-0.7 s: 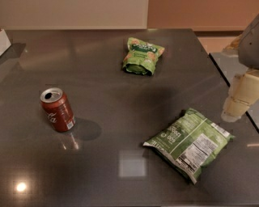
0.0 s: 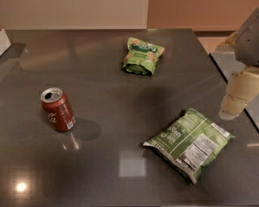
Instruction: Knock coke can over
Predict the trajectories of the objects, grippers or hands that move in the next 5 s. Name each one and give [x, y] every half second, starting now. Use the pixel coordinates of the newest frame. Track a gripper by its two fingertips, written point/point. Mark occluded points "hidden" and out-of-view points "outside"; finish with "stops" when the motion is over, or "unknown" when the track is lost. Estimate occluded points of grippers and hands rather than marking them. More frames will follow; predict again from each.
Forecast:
robot gripper: [227, 117]/[216, 49] [199, 119]/[189, 49] [171, 122]/[161, 50] [138, 121]/[133, 56] [104, 121]/[104, 62] [89, 120]/[92, 66] [79, 121]/[83, 70] [71, 124]/[75, 73] [63, 127]/[68, 77] [55, 125]/[59, 84] [54, 118]/[57, 86]

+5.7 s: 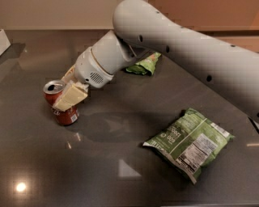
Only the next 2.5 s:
red coke can: [62, 103] [73, 91] [94, 77] [116, 77] [132, 84] [136, 87]
robot gripper: [57, 108]/[61, 84] [68, 97]/[71, 73] [90, 84]/[91, 63] [113, 84]/[111, 64] [129, 91]/[126, 71] [134, 94]/[131, 74]

